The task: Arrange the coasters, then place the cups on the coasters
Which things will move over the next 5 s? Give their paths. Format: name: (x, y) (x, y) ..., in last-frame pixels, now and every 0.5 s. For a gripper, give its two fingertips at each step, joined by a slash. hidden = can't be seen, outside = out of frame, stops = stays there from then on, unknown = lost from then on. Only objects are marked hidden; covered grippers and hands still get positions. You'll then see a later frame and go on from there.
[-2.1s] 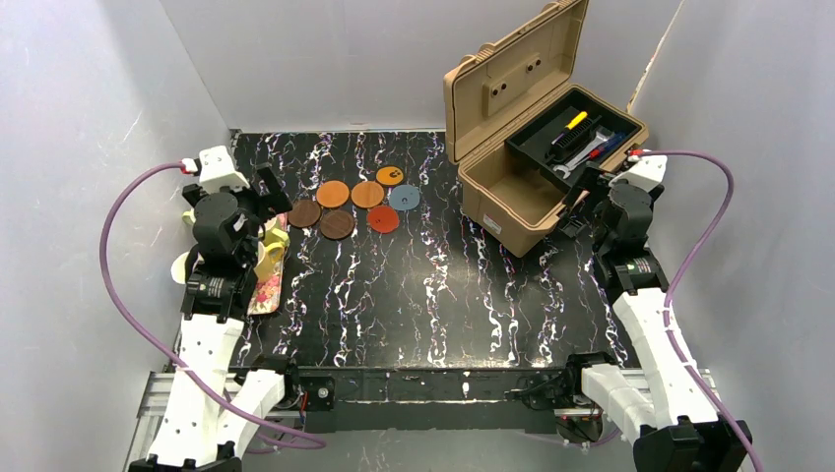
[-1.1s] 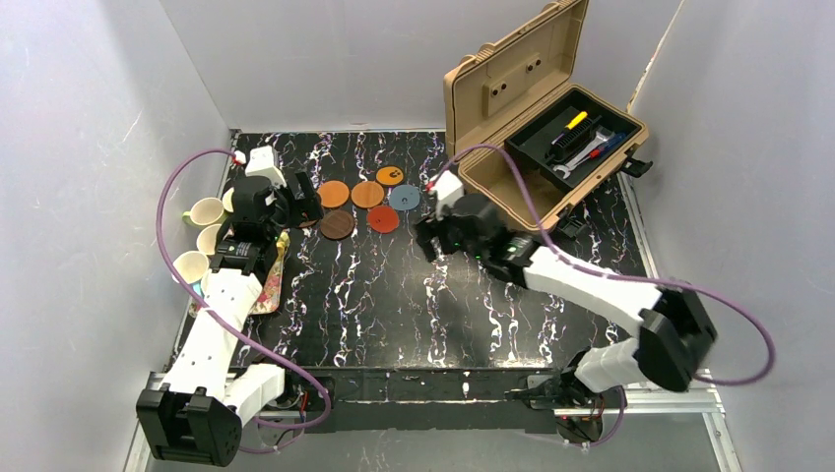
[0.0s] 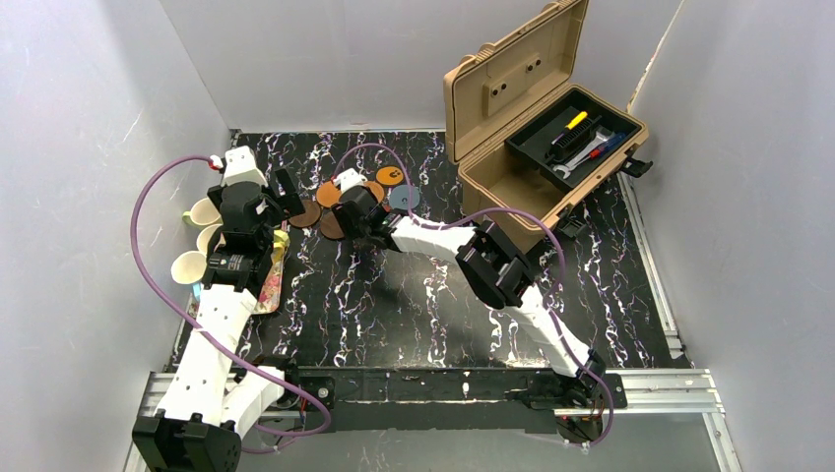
dark brown wooden coaster: (337, 224) (338, 225) (363, 242) (408, 269) (420, 274) hidden hidden hidden hidden hidden hidden
robot's right gripper: (347, 226)/(367, 216) (348, 227)/(367, 217) (372, 246)/(389, 235) (426, 271)/(446, 262) (426, 267)/(453, 254) (394, 283)/(421, 265) (399, 284)/(422, 271) (404, 279)/(423, 269) (419, 273)/(437, 267) (442, 270)/(461, 266) (456, 276)/(474, 273)

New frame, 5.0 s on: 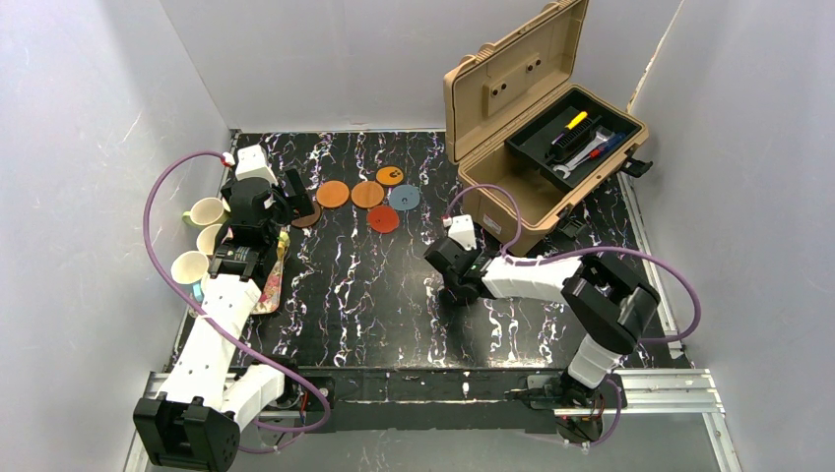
light orange wooden coaster: (367, 194) (367, 194) (367, 194) (367, 194) (367, 194) (367, 194) (363, 206) (355, 228) (379, 266) (392, 275) (393, 275)
robot's left gripper: (265, 202)/(303, 190) (268, 201)/(306, 190) (308, 205)/(346, 203) (343, 185)/(373, 185) (370, 188)/(393, 187) (370, 199)/(389, 197) (365, 205)/(382, 203) (360, 234)/(377, 230) (390, 271)/(406, 266) (399, 268)/(421, 265) (332, 200)/(368, 194)
robot's right gripper: (455, 275)/(474, 273) (461, 280)/(482, 278) (447, 267)/(479, 259) (452, 218)/(489, 207) (466, 204)/(502, 194) (466, 210)/(501, 199) (467, 214)/(502, 204) (468, 218)/(504, 209) (468, 217)/(504, 210) (466, 221)/(501, 211) (447, 237)/(480, 221)

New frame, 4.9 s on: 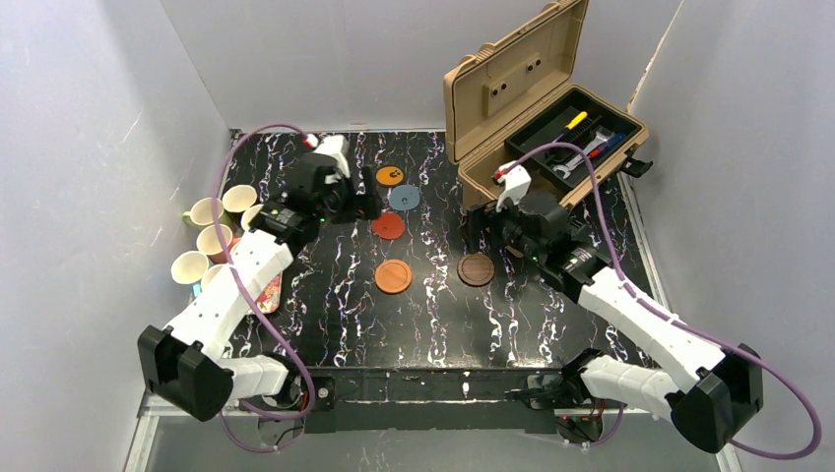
light orange wooden coaster: (393, 275) (393, 275) (393, 275) hidden hidden hidden hidden hidden hidden hidden (440, 266)
robot's left gripper: (349, 207)/(383, 203) (306, 204)/(345, 200) stops
robot's right gripper: (458, 229)/(491, 215) (405, 269)/(436, 248) (374, 287)/(401, 267) (371, 291)/(390, 274) (375, 281)/(391, 270) (385, 280)/(400, 271) (401, 271)/(416, 264) (411, 268)/(427, 262) (420, 267)/(435, 261) (421, 267)/(437, 261) (398, 265)/(418, 256)

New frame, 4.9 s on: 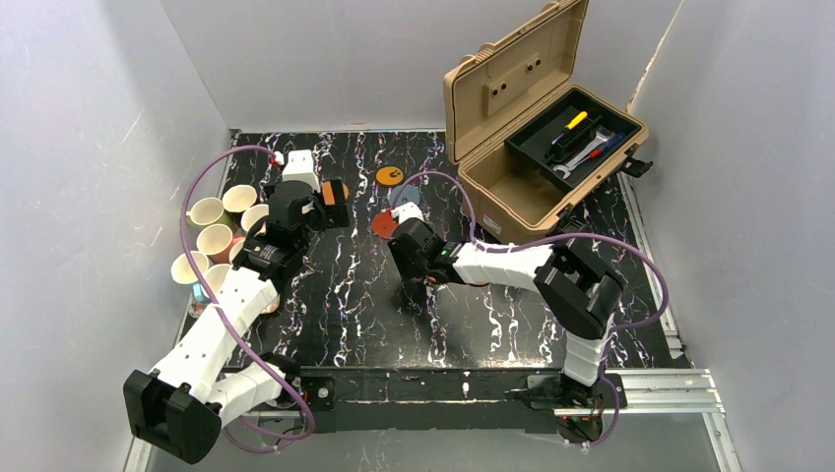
red coaster: (389, 226) (389, 226) (389, 226) (389, 226) (389, 226) (389, 226) (387, 228) (383, 237) (380, 256) (386, 270) (388, 270)
robot's left gripper: (303, 205)/(342, 200) (325, 203)/(363, 204) (362, 210)/(397, 217) (377, 211)/(409, 217) (375, 216)/(406, 220) (375, 216)/(405, 221) (379, 218)/(409, 225) (374, 231)/(403, 237) (372, 248)/(400, 253) (375, 269)/(405, 270) (347, 228)/(381, 226)
robot's right gripper: (403, 268)/(423, 259) (395, 243)/(421, 232) (450, 207)/(488, 200) (487, 217)/(527, 214) (487, 219)/(526, 216) (484, 223)/(522, 219) (484, 223)/(521, 220) (483, 225)/(520, 222) (475, 233)/(509, 228) (463, 245)/(495, 232) (441, 275)/(472, 262)

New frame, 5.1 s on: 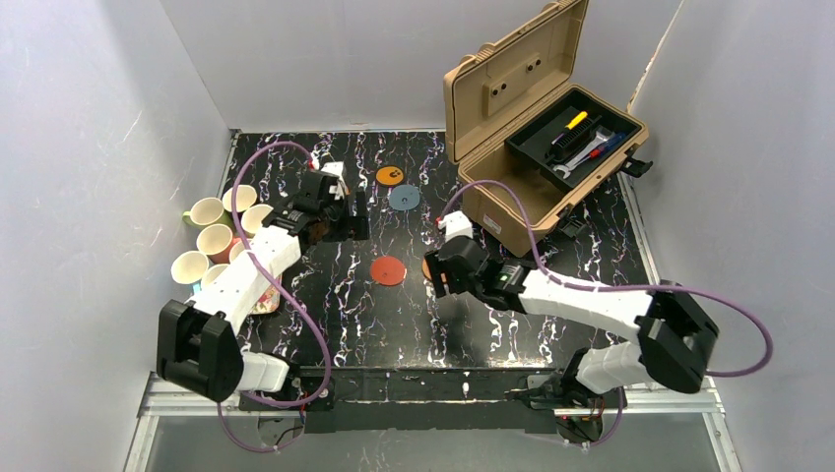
light orange wooden coaster: (440, 266) hidden hidden hidden hidden hidden hidden hidden (444, 246) stops
robot's right gripper: (435, 279)/(464, 268) (427, 291)/(456, 283) (430, 283)/(453, 279) (437, 275)/(460, 271) (441, 267)/(463, 264) (446, 263)/(468, 260) (433, 255)/(462, 250) (418, 236)/(446, 227) (424, 238)/(451, 229) stops

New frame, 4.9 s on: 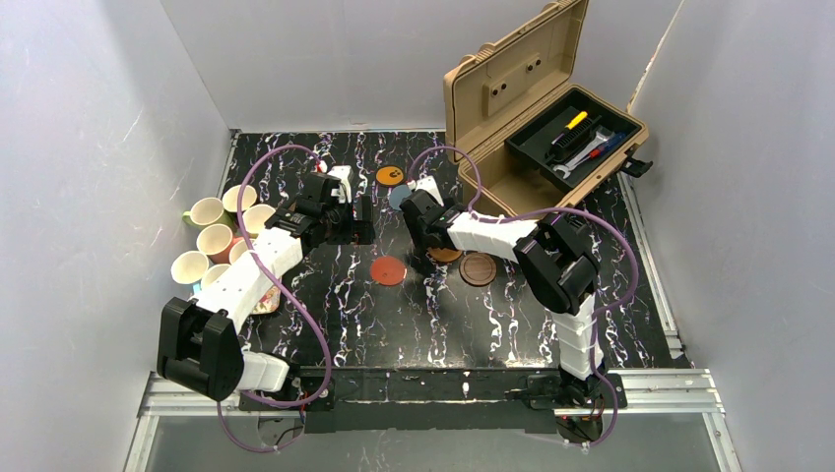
red coaster: (388, 270) (388, 270) (388, 270) (388, 270) (388, 270) (388, 270) (396, 269) (412, 267) (417, 265) stops
robot's left gripper: (342, 236)/(376, 234) (342, 236)/(376, 234) (343, 236)/(376, 234) (353, 237)/(386, 238) (367, 265)/(399, 268) (371, 273)/(402, 275) (385, 277)/(415, 277) (401, 277)/(429, 277) (409, 279)/(436, 280) (408, 280)/(436, 282) (399, 269)/(427, 271)
robot's right gripper: (427, 240)/(454, 231) (430, 244)/(457, 235) (431, 246)/(458, 238) (420, 231)/(451, 222) (456, 208)/(492, 203) (473, 212)/(510, 208) stops

